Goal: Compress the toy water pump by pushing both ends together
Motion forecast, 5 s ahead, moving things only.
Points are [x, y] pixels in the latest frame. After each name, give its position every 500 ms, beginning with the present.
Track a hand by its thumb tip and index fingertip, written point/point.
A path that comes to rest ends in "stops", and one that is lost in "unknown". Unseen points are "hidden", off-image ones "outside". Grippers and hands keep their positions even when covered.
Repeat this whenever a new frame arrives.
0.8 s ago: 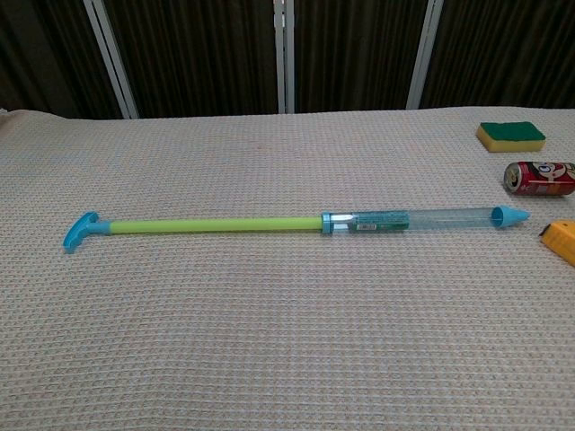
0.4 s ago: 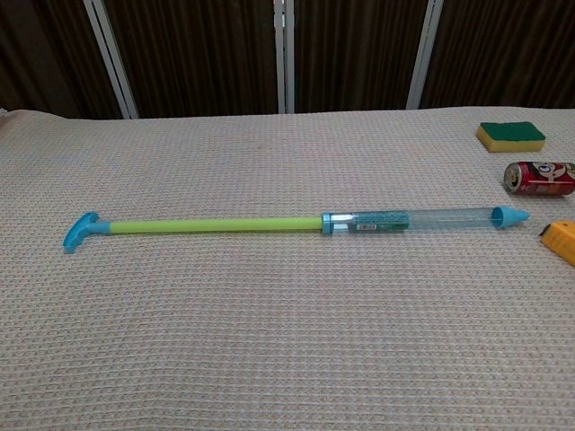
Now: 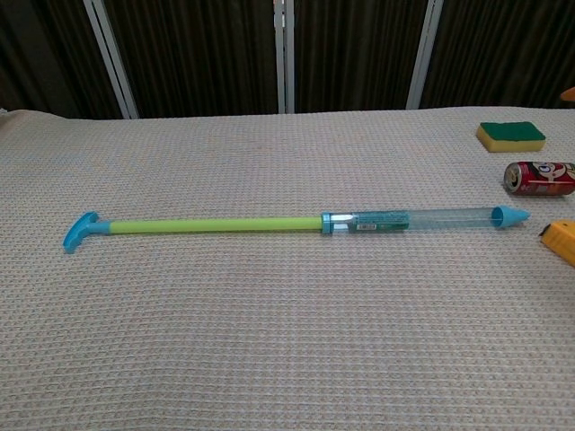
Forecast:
left robot hand: outside outside outside outside outside [45, 207]/[68, 173] [69, 222]/[89, 196] [88, 231]/[106, 211] [102, 240]/[117, 222] [111, 232]/[122, 216] [130, 223]/[137, 208]
right robot hand: [573, 157]/[562, 97] [491, 205]/[466, 161] [467, 219]/[447, 188] [463, 224]/[450, 201] [464, 225]/[455, 206] [466, 227]/[458, 210] [470, 231]/[461, 213] [470, 231]/[460, 213] [469, 231]/[459, 213] [460, 227]/[450, 209] [439, 223]/[429, 205]

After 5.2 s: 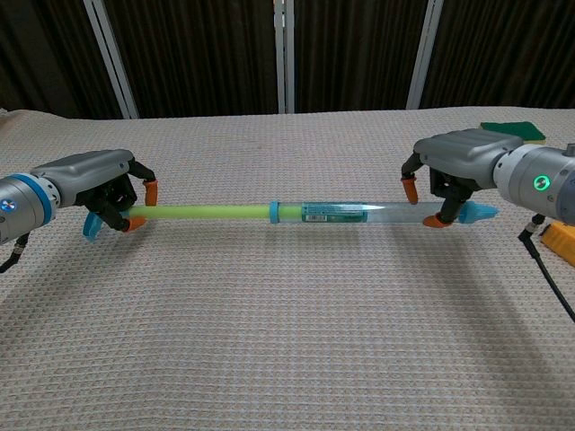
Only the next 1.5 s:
green and blue toy water pump: [291, 213] [288, 214] [294, 216] [303, 231]
left robot hand: [144, 220]/[150, 206] [176, 220]/[181, 206] [205, 224]/[210, 209] [188, 221]/[205, 170]
right robot hand: [424, 222]/[414, 203] [392, 225]/[382, 206] [372, 226]/[362, 207] [395, 229]/[362, 165]

